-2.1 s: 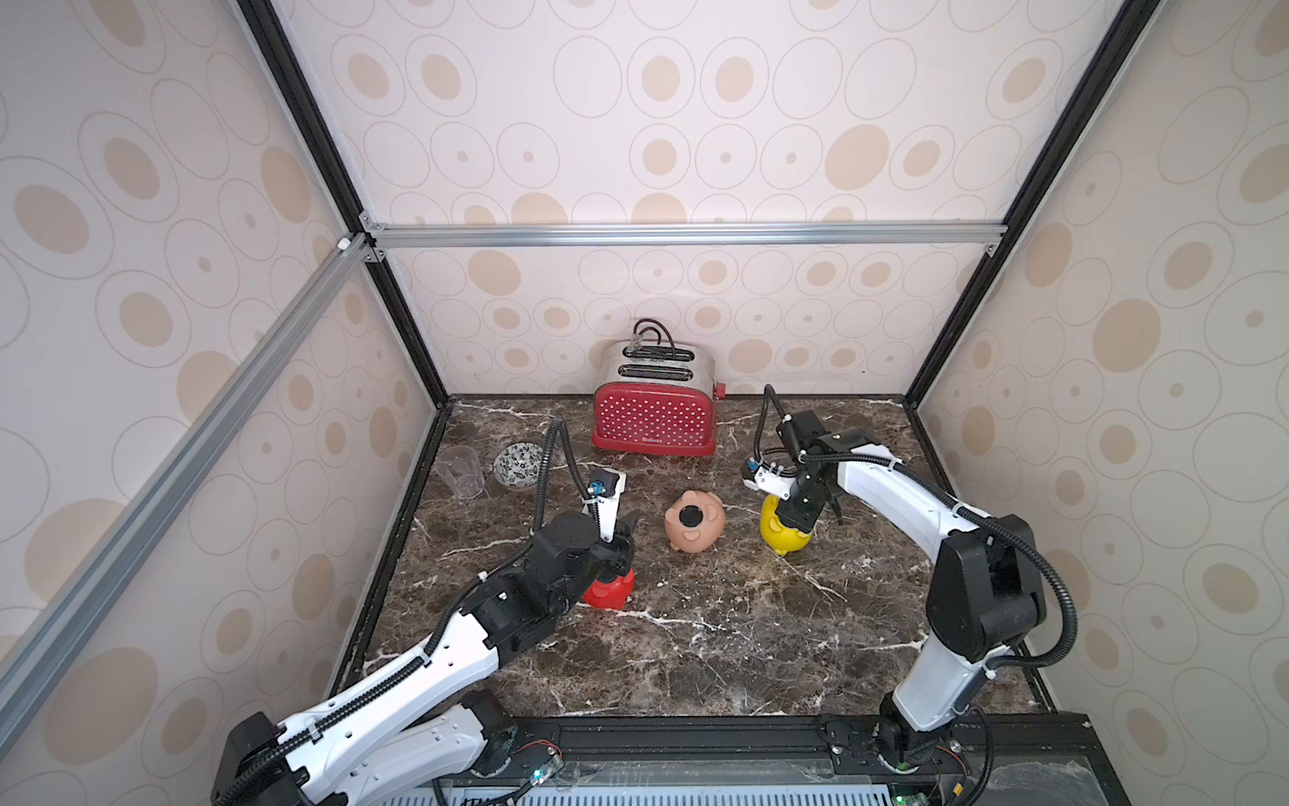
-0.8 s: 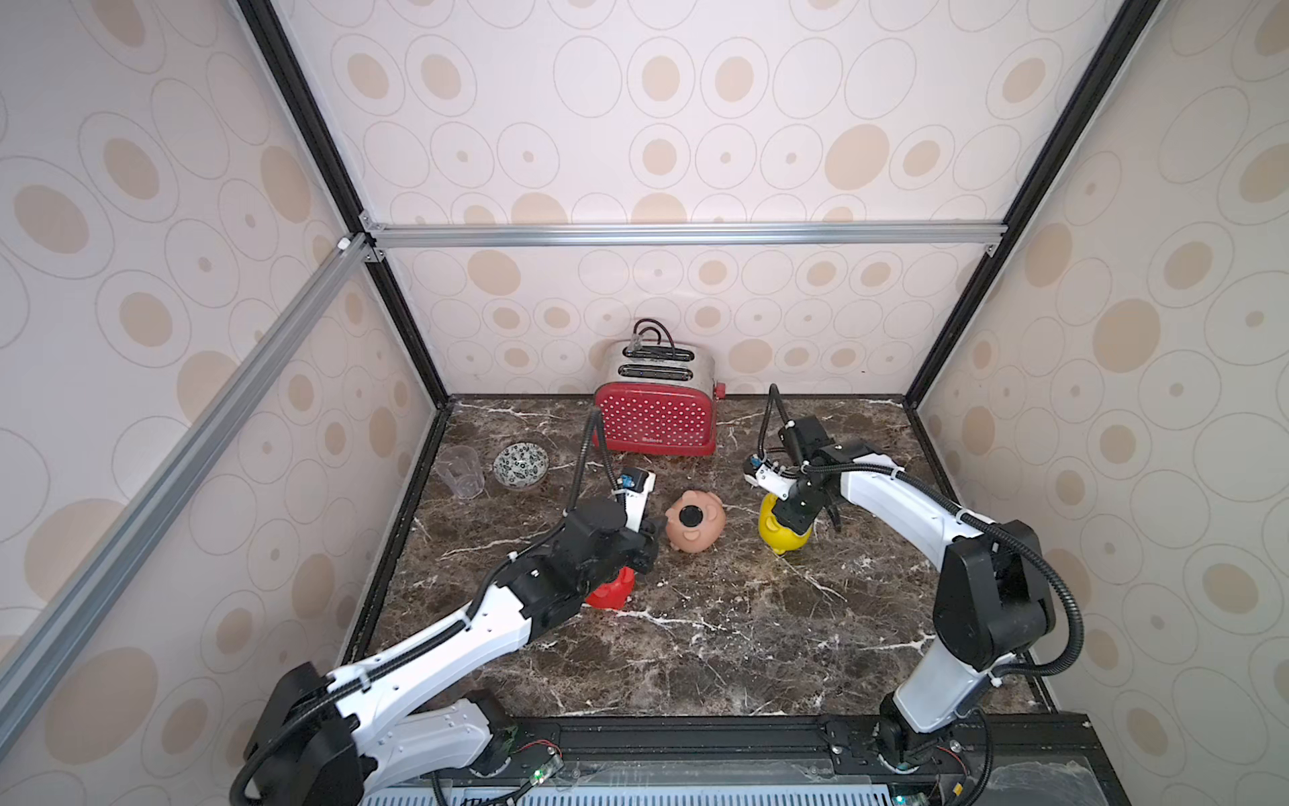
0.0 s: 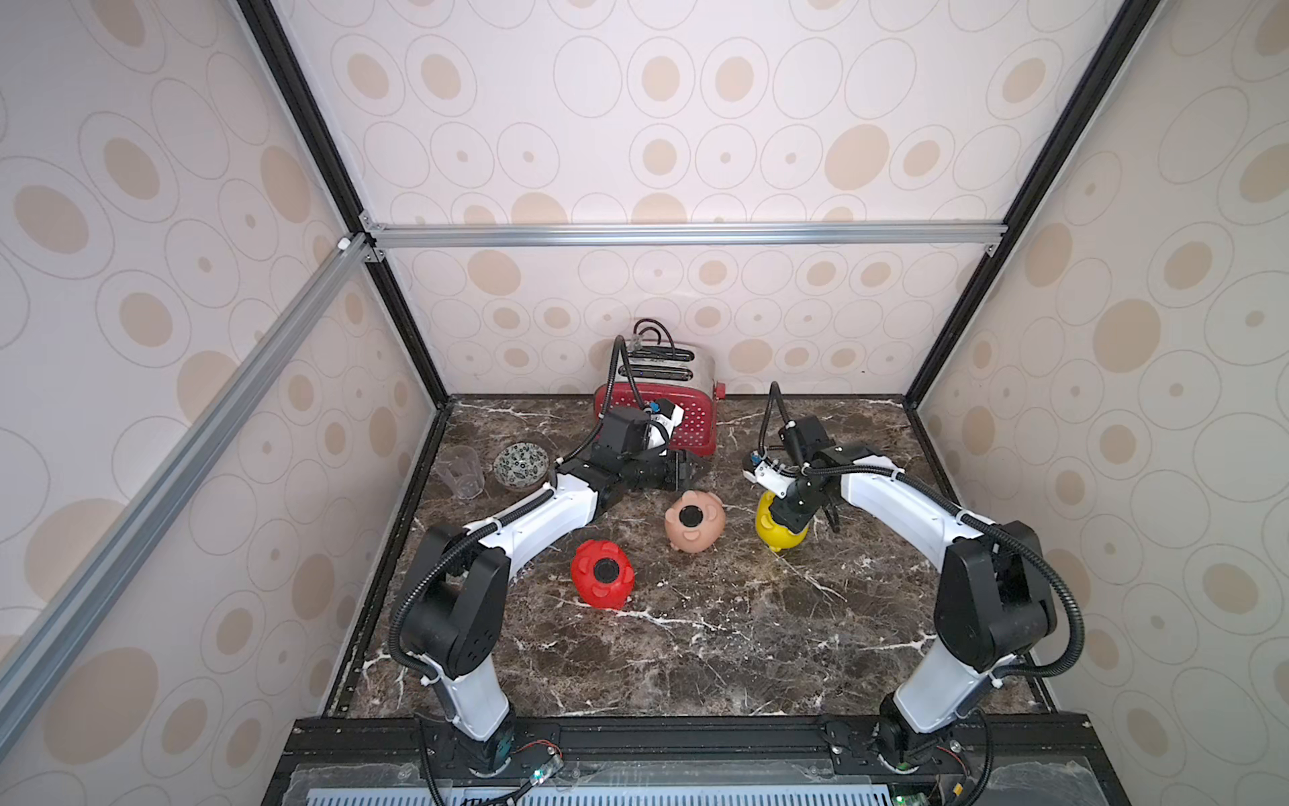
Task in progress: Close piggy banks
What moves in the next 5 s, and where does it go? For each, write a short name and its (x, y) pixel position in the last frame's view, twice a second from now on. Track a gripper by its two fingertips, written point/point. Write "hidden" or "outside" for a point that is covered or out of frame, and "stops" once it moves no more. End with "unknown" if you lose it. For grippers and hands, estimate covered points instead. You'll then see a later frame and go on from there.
robot's left gripper: (691, 465)/(707, 466) (704, 466)/(721, 466) (717, 466)/(739, 464) (727, 470)/(754, 467) (741, 481)/(766, 477) (755, 491)/(778, 487) (761, 497)/(784, 492) stops

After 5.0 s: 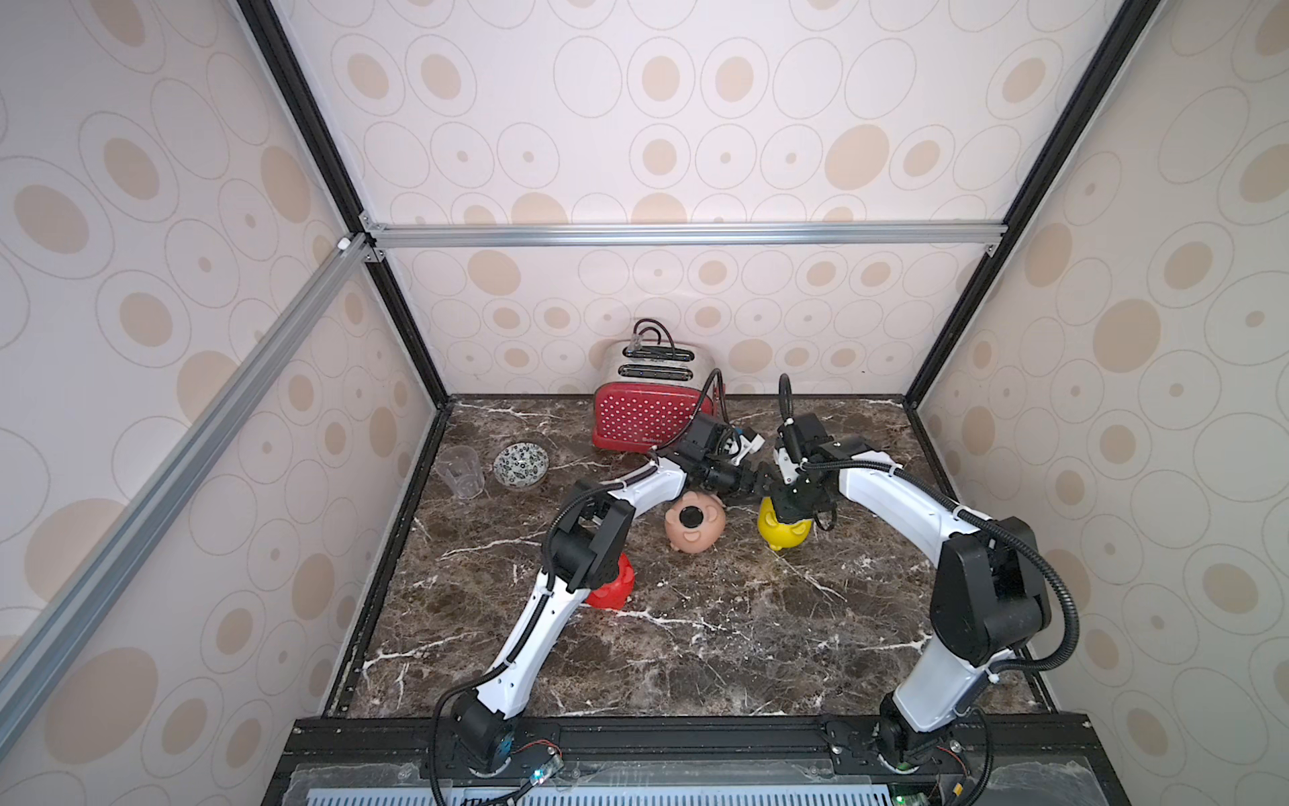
robot's left gripper: (766, 500)/(789, 492) (767, 500)/(790, 492) (768, 500)/(790, 493) (768, 501)/(791, 494) (765, 502)/(790, 494) (756, 494)/(783, 486) (753, 486)/(781, 480) (726, 445)/(763, 449) (605, 451)/(656, 461) (469, 540)/(528, 529) (454, 542)/(508, 530)
robot's right gripper: (788, 513)/(789, 512) (789, 514)/(791, 514) (793, 515)/(794, 515) (793, 516)/(796, 516) (794, 515)/(805, 517) (802, 511)/(814, 513) (804, 509)/(816, 510) (813, 506)/(830, 508) (837, 494)/(889, 502) (846, 535)/(903, 542) (842, 522)/(896, 530)

